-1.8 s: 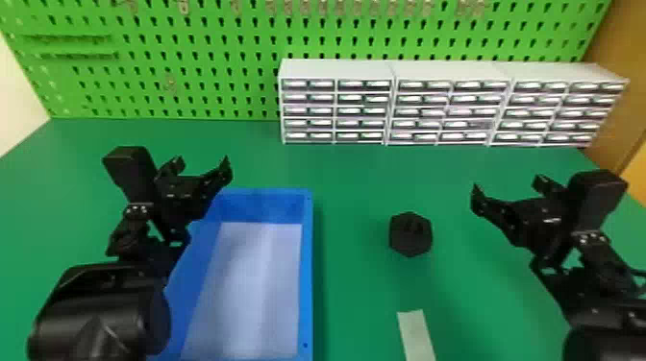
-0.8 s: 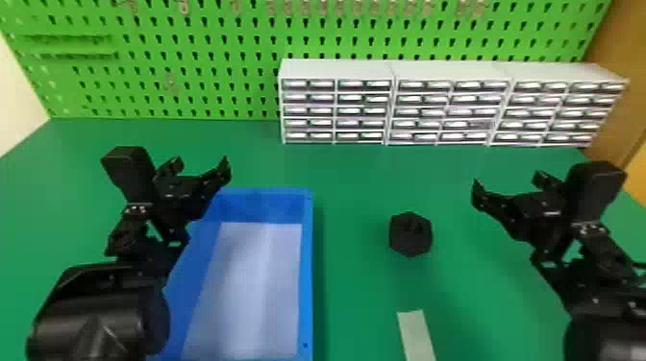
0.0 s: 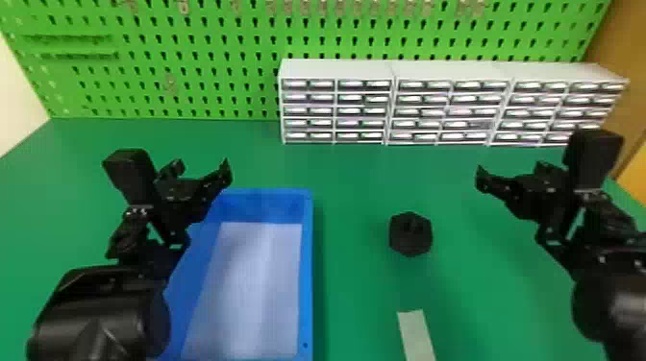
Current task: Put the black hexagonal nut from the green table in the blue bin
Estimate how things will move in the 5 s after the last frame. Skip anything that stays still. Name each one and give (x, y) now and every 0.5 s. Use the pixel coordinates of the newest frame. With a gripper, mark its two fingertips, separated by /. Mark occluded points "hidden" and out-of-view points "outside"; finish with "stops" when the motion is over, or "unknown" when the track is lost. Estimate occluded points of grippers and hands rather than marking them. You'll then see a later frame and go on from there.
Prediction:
robot's right gripper: (480, 168)/(533, 164) (478, 158)/(529, 157) (471, 158)/(517, 160) (456, 172)/(498, 177) (437, 177)/(477, 181) (424, 180)/(463, 185) (413, 183)/(451, 187) (407, 195)/(446, 198) (408, 211)/(447, 213) (413, 218)/(452, 222) (418, 223)/(457, 226)

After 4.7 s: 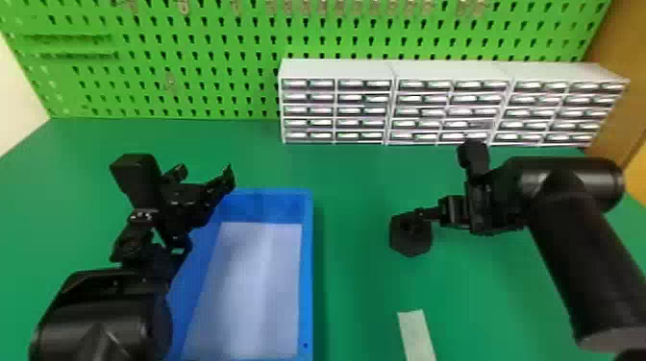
black hexagonal nut: (411, 234) (411, 234) (412, 235) (414, 236) (418, 236) (424, 233) (429, 229) (428, 229) (426, 225) (423, 217) (420, 189)
robot's right gripper: (416, 221)/(455, 224) (419, 224)/(459, 228) (420, 224)/(459, 230) (423, 227)/(463, 234) (424, 230)/(463, 236) (433, 234)/(448, 237) (437, 235)/(444, 236) (436, 237)/(444, 238) (434, 232)/(441, 233) (431, 220)/(437, 221) (426, 192)/(433, 193)

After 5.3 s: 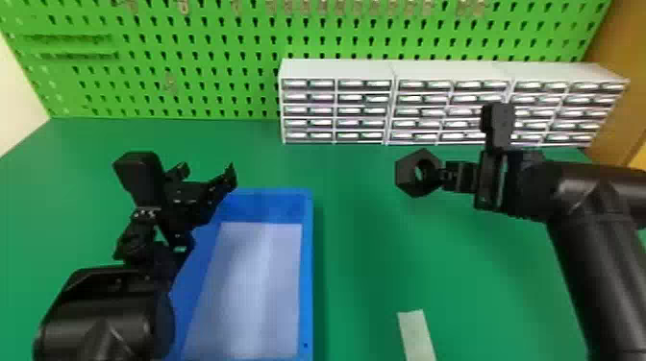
black hexagonal nut: (419, 172) (425, 158) (432, 143) (438, 128) (442, 132) (446, 135) (440, 143) (439, 146) (433, 144) (417, 142) (395, 144)
robot's right gripper: (425, 174)/(432, 175) (427, 146)/(434, 146) (434, 126)/(442, 126) (445, 125)/(453, 125) (456, 126)/(464, 126) (455, 132)/(463, 131) (449, 138)/(458, 137) (448, 140)/(457, 139) (443, 138)/(452, 137) (426, 137)/(434, 136) (403, 138)/(411, 137)

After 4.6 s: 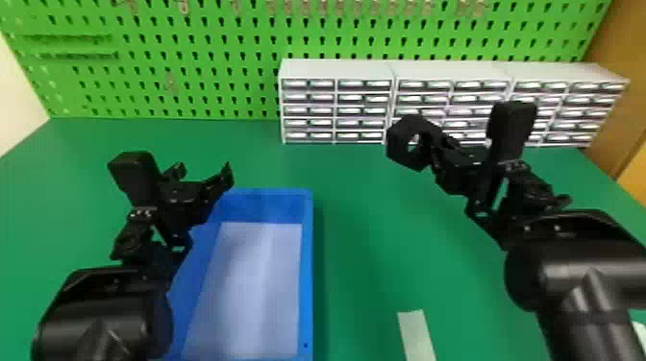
black hexagonal nut: (414, 142) (391, 144) (358, 154) (339, 159) (320, 164) (299, 169) (279, 181) (264, 197) (251, 212) (247, 221) (266, 221)
robot's right gripper: (422, 137)/(430, 136) (397, 139)/(405, 137) (365, 149)/(373, 147) (347, 157)/(354, 155) (327, 159)/(334, 157) (307, 162)/(314, 160) (287, 175)/(294, 172) (270, 191)/(277, 187) (259, 207)/(266, 203) (253, 212)/(260, 209) (250, 221)/(277, 207)

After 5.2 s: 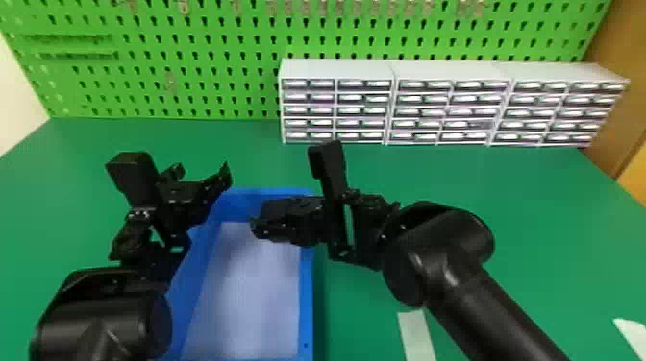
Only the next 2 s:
robot's right gripper: (250, 221)/(284, 204) (266, 202)/(304, 185) (291, 181)/(330, 166) (334, 157)/(374, 146) (389, 145)/(432, 135)

